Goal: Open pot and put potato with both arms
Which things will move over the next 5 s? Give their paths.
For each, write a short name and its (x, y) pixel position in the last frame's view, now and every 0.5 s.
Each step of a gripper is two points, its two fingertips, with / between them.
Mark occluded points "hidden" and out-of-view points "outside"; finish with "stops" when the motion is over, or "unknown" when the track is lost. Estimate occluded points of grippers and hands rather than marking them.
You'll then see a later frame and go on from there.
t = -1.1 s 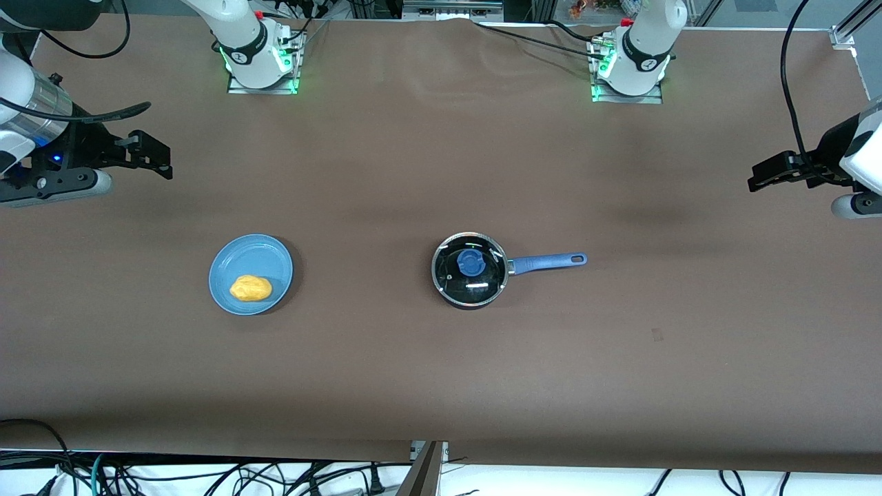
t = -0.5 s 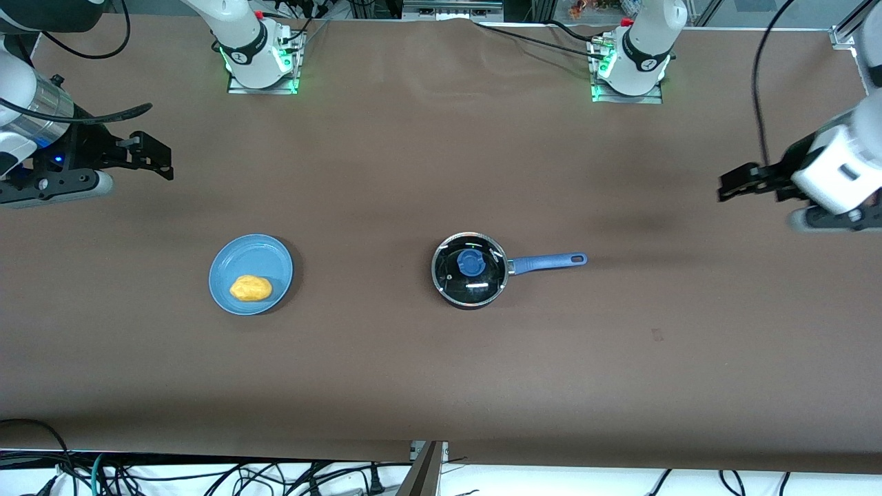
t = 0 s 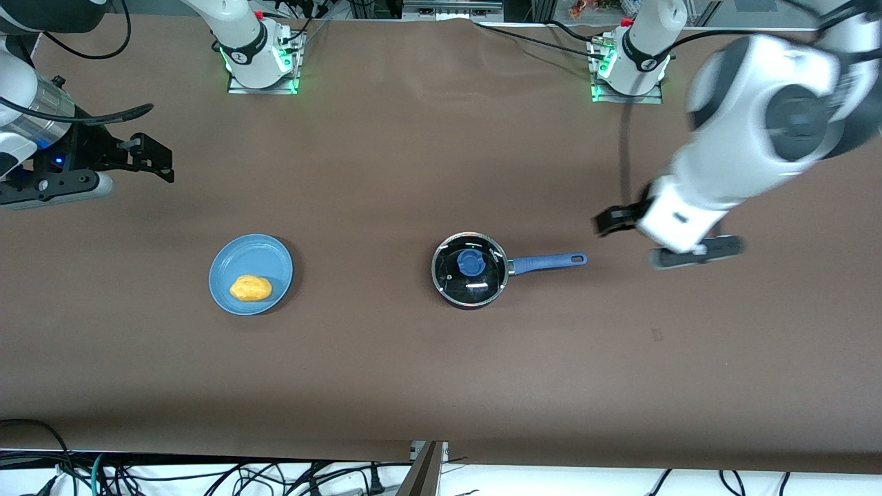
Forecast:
glass lid with blue knob: (470, 269) (470, 269) (470, 269) (470, 269) (470, 269) (469, 269) (507, 278) (559, 290) (621, 296) (694, 296) (728, 293)
robot's left gripper: (600, 231)/(648, 223) (470, 253)/(510, 240) (451, 251)/(490, 241) (448, 256)/(486, 247) (446, 259)/(485, 252) (453, 262)/(480, 256) (456, 265)/(480, 259) (492, 277)/(519, 272) (641, 289)/(671, 289) (730, 291)/(757, 296) (724, 285)/(748, 290)
robot's right gripper: (114, 187)/(170, 178) (116, 190)/(171, 182) (124, 194)/(178, 185) (124, 197)/(179, 188) (117, 204)/(172, 195) (114, 204)/(169, 196) (109, 206)/(164, 198) (110, 206)/(164, 199) (128, 218)/(179, 211) (164, 252)/(210, 246) (214, 282)/(252, 264)

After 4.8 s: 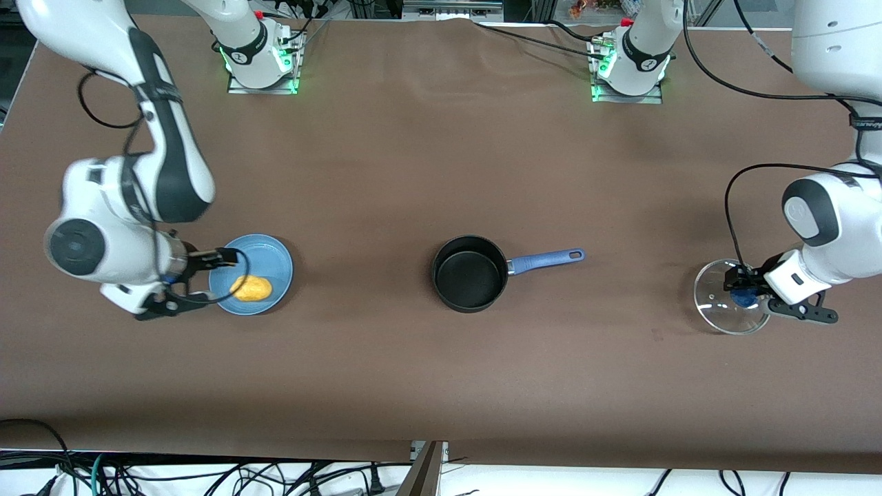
yellow potato: (251, 288) (251, 288) (251, 288) (256, 286) (279, 279) (353, 269) (443, 259) (478, 273) stops
robot's left gripper: (728, 288)/(753, 293) (720, 282)/(743, 286) (732, 279)/(770, 287) (728, 235)/(777, 236) (756, 206)/(810, 207) (739, 206)/(794, 209) stops
robot's right gripper: (187, 270)/(230, 262) (221, 296)/(252, 268) (229, 306)/(251, 274) (243, 294)/(261, 265) (256, 285)/(273, 265) (358, 254)/(382, 245) (437, 247)/(462, 248) (425, 258)/(462, 263) (333, 277)/(373, 284) (236, 241)/(280, 249) (137, 187)/(188, 193)

